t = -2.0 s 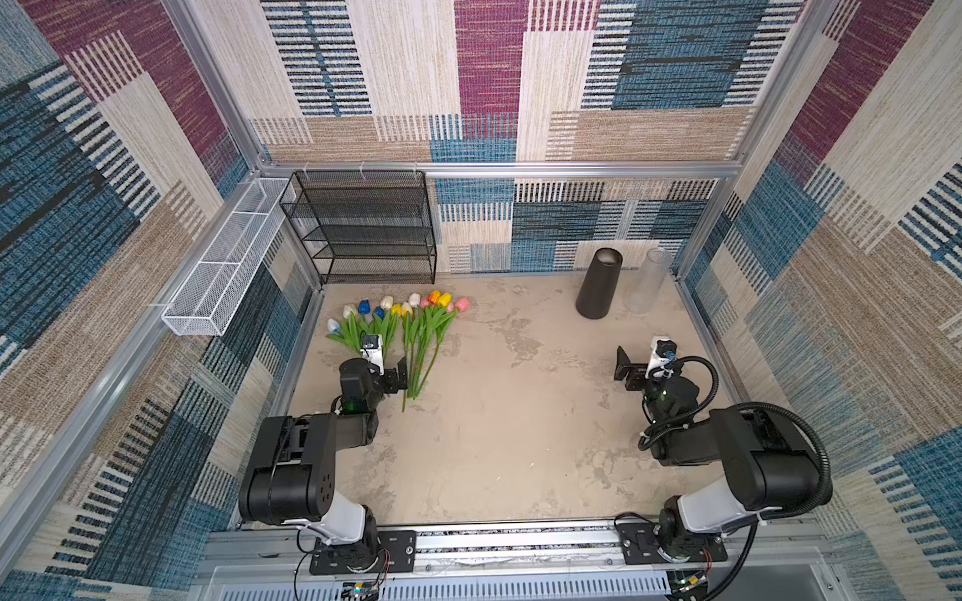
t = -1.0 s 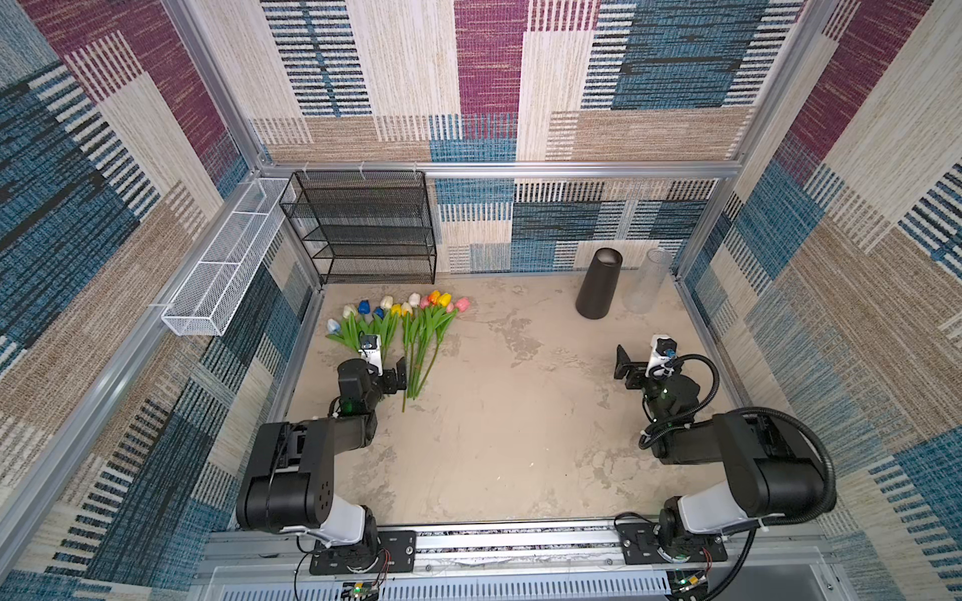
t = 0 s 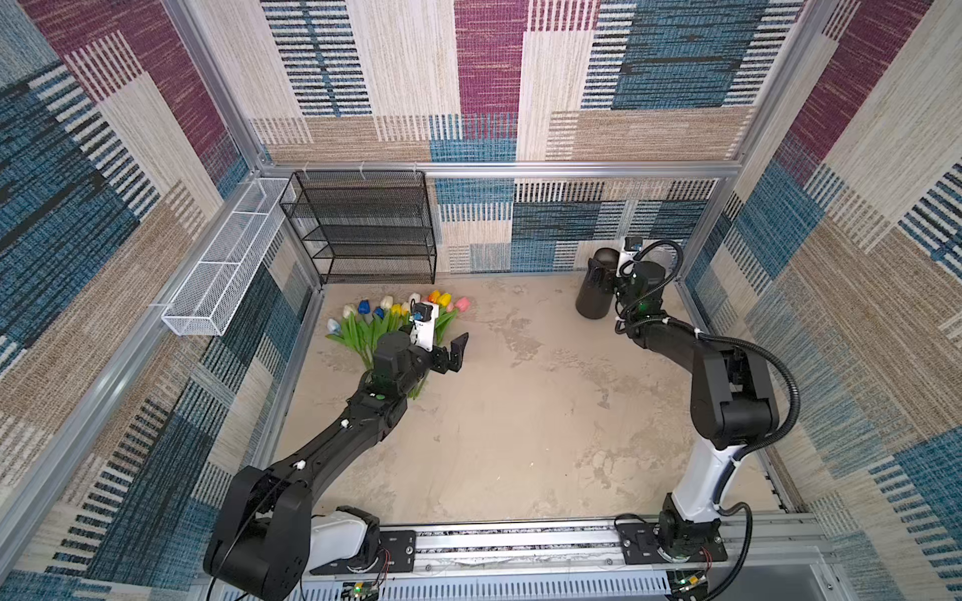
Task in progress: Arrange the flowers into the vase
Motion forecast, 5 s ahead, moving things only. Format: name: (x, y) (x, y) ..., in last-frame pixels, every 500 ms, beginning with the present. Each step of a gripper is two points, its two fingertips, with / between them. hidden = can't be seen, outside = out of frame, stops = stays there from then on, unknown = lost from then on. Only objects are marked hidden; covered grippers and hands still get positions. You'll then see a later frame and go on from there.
black vase: (598, 284) (598, 284) (596, 287) (589, 296) (519, 347) stops
robot's left gripper: (431, 324)/(466, 335) (429, 324)/(464, 335) (427, 325)/(463, 337) (425, 331)/(461, 340) (424, 337)/(459, 343) (419, 347)/(453, 351) (417, 344)/(452, 348) (407, 335)/(444, 338) (376, 328)/(396, 325) (380, 354)/(390, 354) (383, 361)/(387, 361)
robot's right gripper: (590, 260)/(626, 259) (587, 255)/(621, 255) (588, 257)/(614, 256) (577, 270)/(603, 264) (508, 341)/(517, 313) (496, 350)/(504, 321) (496, 349)/(506, 316) (499, 339)/(513, 302) (525, 346)/(542, 310) (532, 395)/(546, 360) (530, 400)/(545, 364)

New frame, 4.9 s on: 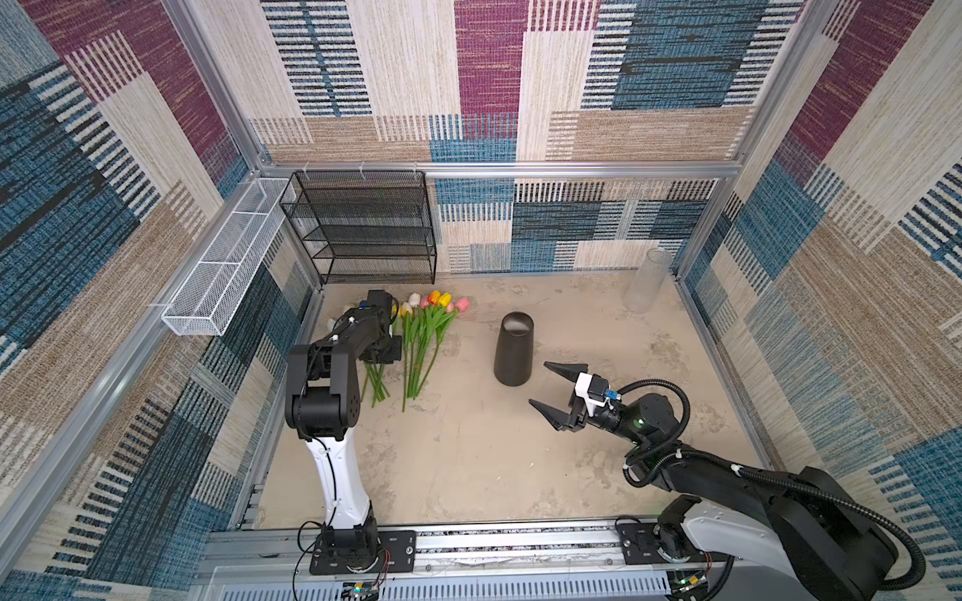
yellow tulip: (386, 347) (386, 347) (395, 338) (454, 296) (505, 257) (526, 260) (528, 281) (526, 307) (520, 318) stops
robot's left gripper: (382, 360)/(388, 360) (385, 359)/(387, 359) (395, 357)/(397, 357) (447, 330)/(448, 330) (510, 290)/(512, 292) (526, 281)/(527, 282) (524, 309)/(525, 310) (522, 317)/(523, 318) (515, 315)/(526, 326) (470, 306)/(494, 325) (363, 350)/(385, 346)

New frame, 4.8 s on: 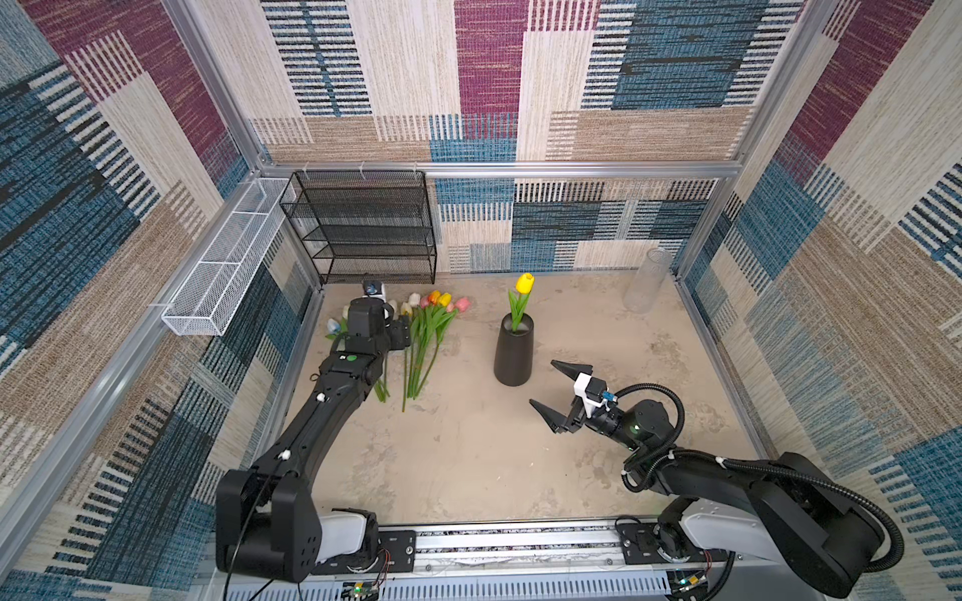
white tulip: (385, 343) (385, 343) (385, 343) (386, 343) (388, 340) (409, 321) (454, 285) (492, 252) (508, 252) (511, 269) (516, 291)
robot's left gripper: (375, 321)/(407, 320) (370, 353)/(388, 352) (383, 358)/(394, 358) (390, 354)/(390, 354) (387, 354)/(388, 353) (407, 343)/(408, 343) (458, 316)/(458, 317) (501, 273)/(502, 274) (513, 280)/(513, 280) (513, 289)/(513, 289) (512, 298)/(518, 303)

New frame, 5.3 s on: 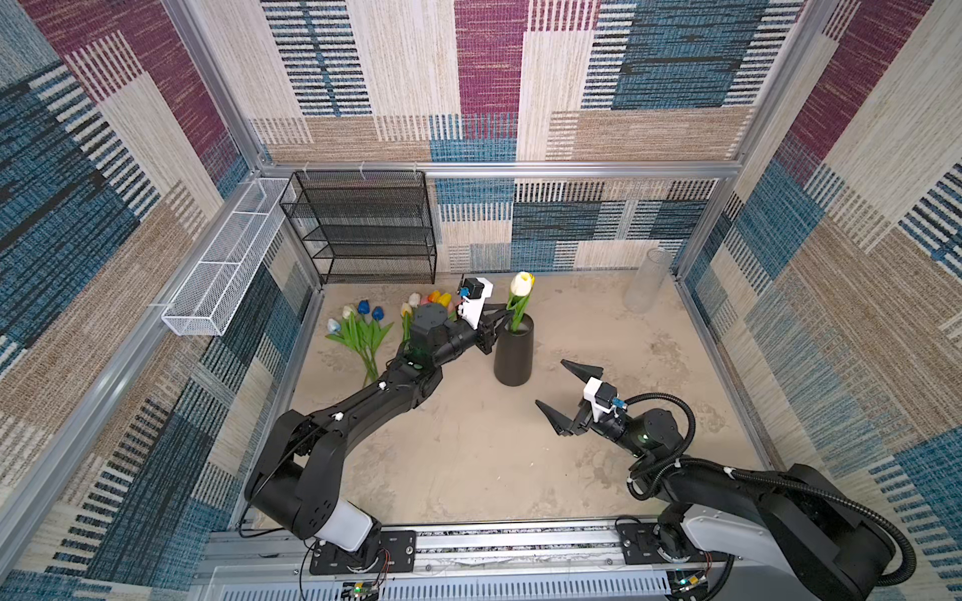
white tulip: (359, 347) (359, 347) (359, 347) (359, 347) (359, 347) (359, 347) (359, 347) (359, 348) (361, 350) (359, 346) (368, 318)
robot's left gripper: (507, 306)/(514, 312) (503, 307)/(510, 312) (475, 306)/(487, 311) (390, 328)/(404, 326) (365, 356)/(372, 354) (363, 362)/(367, 361) (363, 358)/(363, 358) (361, 360)/(366, 358) (363, 363)/(364, 363) (359, 360)/(360, 360) (359, 342)/(360, 342)

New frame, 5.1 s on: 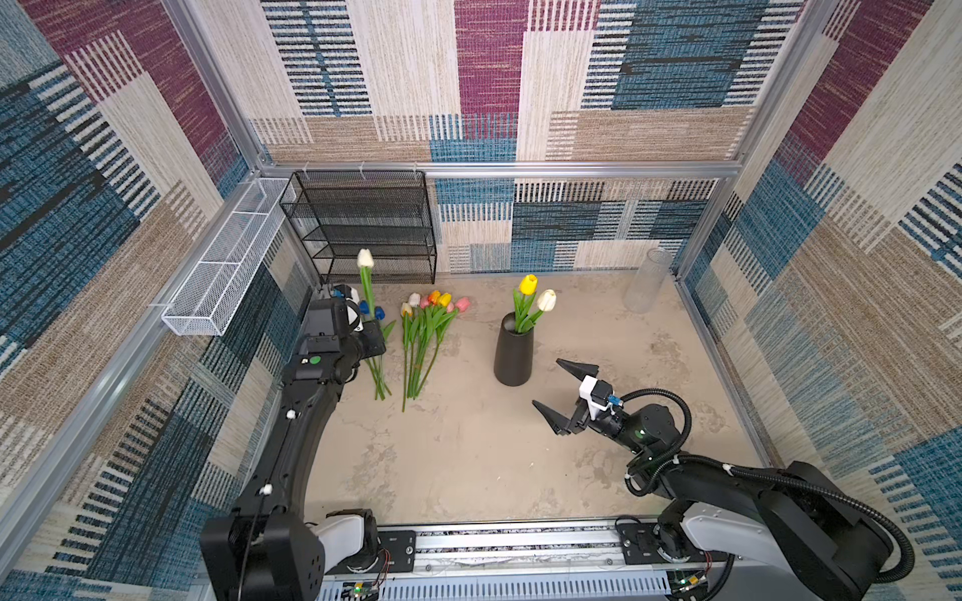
white tulip: (370, 311) (478, 279) (505, 250) (513, 261) (513, 280) (512, 295) (511, 322) stops
robot's left gripper: (374, 333)/(375, 332) (474, 310)/(474, 311) (506, 269)/(506, 269) (512, 283)/(513, 283) (509, 297)/(510, 298) (505, 305)/(509, 307) (497, 314)/(504, 320) (412, 302)/(424, 304) (368, 353)/(382, 351) (371, 363)/(382, 362) (378, 361)/(380, 361)

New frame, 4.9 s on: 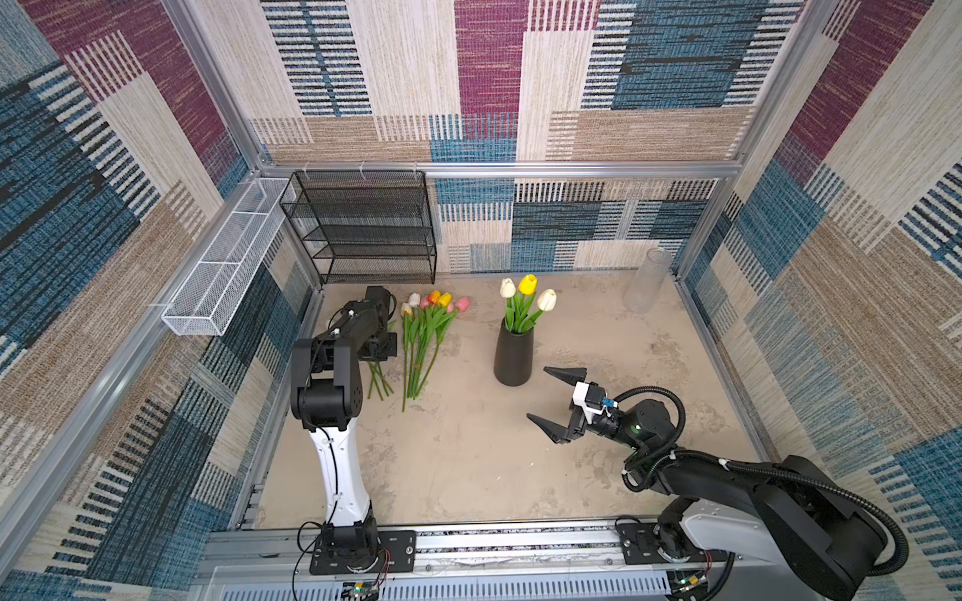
blue tulip: (377, 347) (377, 347) (377, 347) (377, 347) (377, 347) (377, 347) (377, 347) (375, 344) (373, 341) (409, 310) (491, 251)
robot's left gripper: (377, 361)/(381, 361) (378, 358)/(380, 358) (377, 357)/(381, 357) (376, 360)/(384, 359) (382, 366)/(383, 366) (380, 361)/(380, 361) (382, 366)/(383, 366) (381, 360)/(382, 360) (374, 359)/(376, 359) (412, 331)/(413, 331) (497, 282)/(498, 282)

